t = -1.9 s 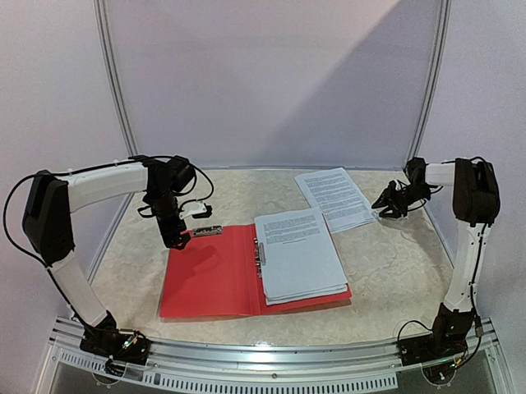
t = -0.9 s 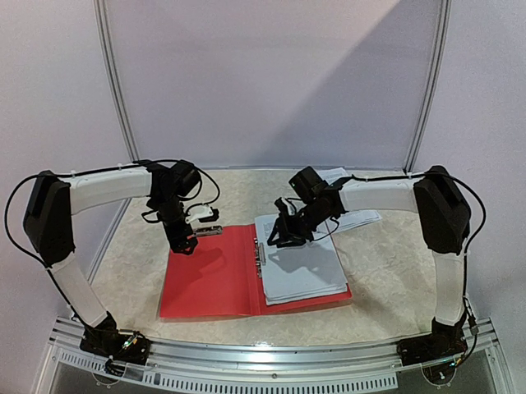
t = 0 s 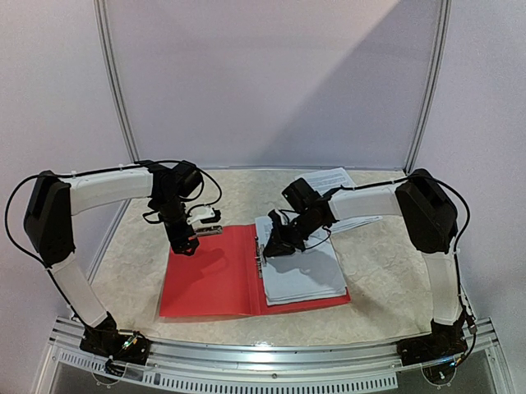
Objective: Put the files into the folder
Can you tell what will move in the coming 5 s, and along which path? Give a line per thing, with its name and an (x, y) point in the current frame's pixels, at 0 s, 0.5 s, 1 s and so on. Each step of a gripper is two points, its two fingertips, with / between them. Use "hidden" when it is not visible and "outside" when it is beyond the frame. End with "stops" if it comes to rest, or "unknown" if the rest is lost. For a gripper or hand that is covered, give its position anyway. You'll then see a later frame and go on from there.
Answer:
red folder: (253, 268) (253, 268) (253, 268) (253, 268) (253, 268) (253, 269) (253, 269) (254, 273) (255, 279) stops
paper stack with short text: (298, 257) (299, 256) (299, 256) (299, 255) (299, 255) (299, 256) (299, 257) (300, 262) (303, 268) (305, 272) (305, 272)
robot's left gripper: (182, 229)/(191, 254) (182, 229)/(191, 254) (182, 229)/(191, 254) (179, 239)/(187, 265) (183, 238)/(191, 264) (183, 239)/(192, 265) (182, 242)/(191, 267) (180, 247)/(189, 273) (180, 248)/(189, 274) (184, 245)/(192, 270) (229, 189)/(238, 205)
robot's right gripper: (264, 255)/(266, 255) (267, 263)/(268, 264) (267, 249)/(270, 251) (252, 243)/(261, 247) (252, 249)/(258, 253) (251, 250)/(254, 252) (253, 256)/(255, 257) (258, 265)/(260, 266) (260, 266)/(262, 267) (257, 261)/(264, 264) (297, 271)/(309, 272)

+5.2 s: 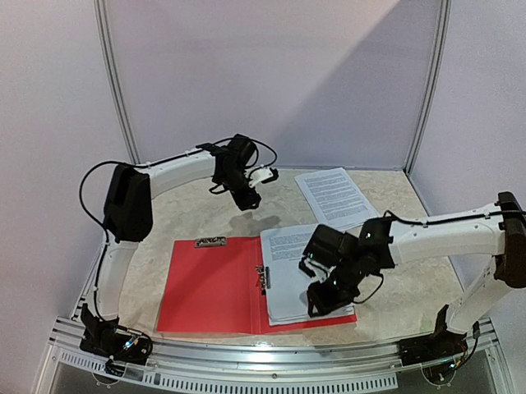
robot's left gripper: (248, 193)/(256, 207) (275, 204)/(277, 221) (283, 208)/(283, 224) (285, 212)/(284, 228) (284, 211)/(283, 227) (279, 204)/(278, 222) (265, 180)/(266, 199) (205, 217)/(210, 238) (196, 243)/(203, 262) stops
robot's right gripper: (310, 316)/(322, 310) (313, 347)/(320, 342) (305, 337)/(310, 334) (303, 327)/(308, 324) (303, 325)/(308, 322) (304, 323)/(308, 321) (297, 325)/(304, 321) (242, 272)/(256, 273) (250, 257)/(257, 262) (253, 259)/(256, 262) (253, 261)/(256, 263)

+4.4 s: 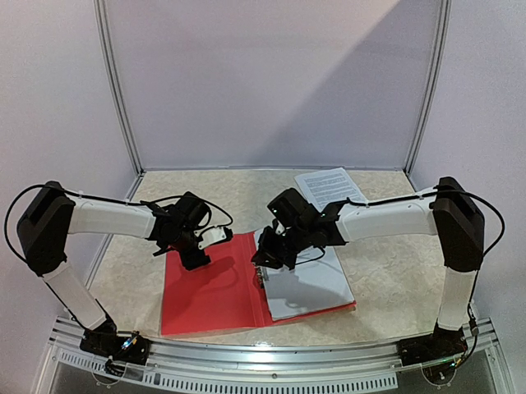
paper stack with short text: (302, 268) (302, 268) (302, 268) (302, 268) (302, 268) (302, 269) (302, 270) (303, 270) (304, 268) (306, 264) (308, 259)
robot's left gripper: (199, 243)/(205, 263) (200, 243)/(206, 263) (200, 244)/(207, 264) (200, 244)/(207, 264) (200, 244)/(207, 264) (200, 245)/(207, 264) (200, 244)/(207, 263) (201, 244)/(207, 263) (202, 244)/(208, 264) (254, 216)/(248, 236) (268, 248)/(257, 258)
robot's right gripper: (253, 260)/(256, 262) (253, 261)/(257, 263) (253, 263)/(255, 264) (253, 266)/(254, 267) (251, 266)/(253, 268) (254, 272)/(257, 273) (259, 278)/(261, 279) (263, 282)/(264, 283) (267, 285)/(268, 286) (270, 285)/(271, 286) (273, 284)/(274, 285)

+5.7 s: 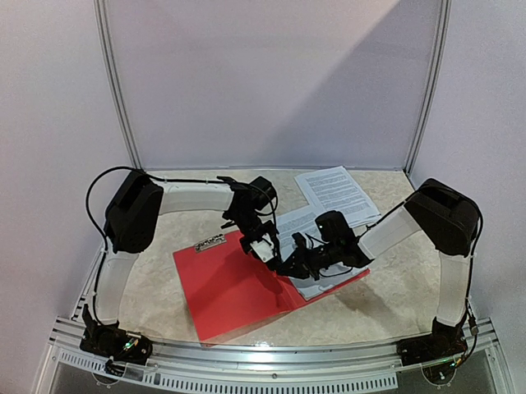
robot's left gripper: (279, 256)/(270, 262) (277, 257)/(276, 258) (277, 257)/(276, 257) (279, 256)/(278, 257) (280, 256)/(279, 256) (280, 256)/(279, 256) (279, 256)/(278, 256) (283, 252)/(276, 257) (275, 231)/(264, 243) (220, 249)/(215, 260) (220, 246)/(215, 257)
robot's right gripper: (280, 272)/(280, 273) (282, 269)/(282, 269) (281, 268)/(282, 269) (283, 265)/(286, 269) (286, 259)/(289, 263) (284, 264)/(285, 265) (284, 264)/(284, 264) (285, 263)/(285, 263) (285, 263)/(285, 263) (287, 264)/(287, 264) (289, 264)/(289, 264)

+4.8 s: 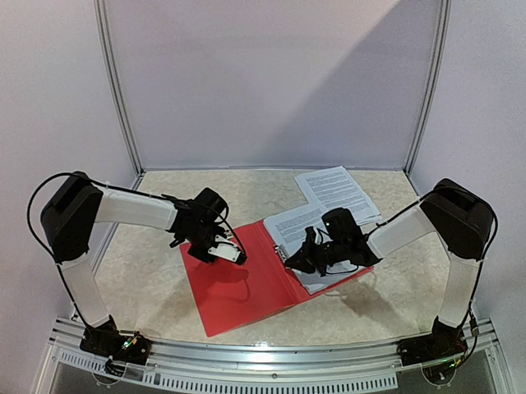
red folder: (270, 264) (272, 261) (272, 260) (273, 258) stops
paper stack with short text: (316, 245) (317, 242) (317, 240) (318, 238) (318, 236) (318, 235) stops
robot's right gripper: (288, 264)/(288, 264) (291, 262)/(291, 262) (292, 261)/(292, 261) (295, 256)/(295, 256) (296, 259)/(296, 259) (296, 255)/(296, 255) (297, 256)/(297, 256) (296, 255)/(296, 255) (295, 255)/(295, 255) (296, 260)/(300, 262) (290, 239)/(296, 242)

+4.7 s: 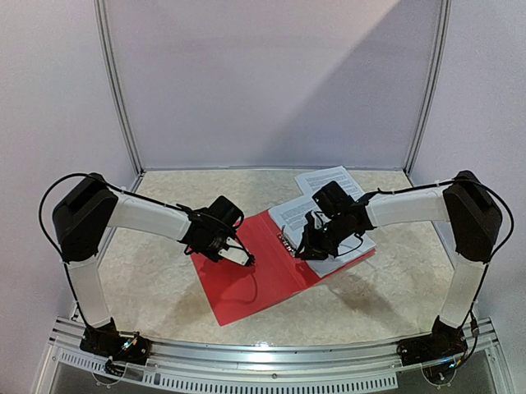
robot's right gripper: (296, 256)/(301, 258) (285, 231)/(295, 235) (283, 234)/(287, 236) (288, 238)/(289, 238) (293, 246)/(294, 246) (294, 253)/(294, 253) stops

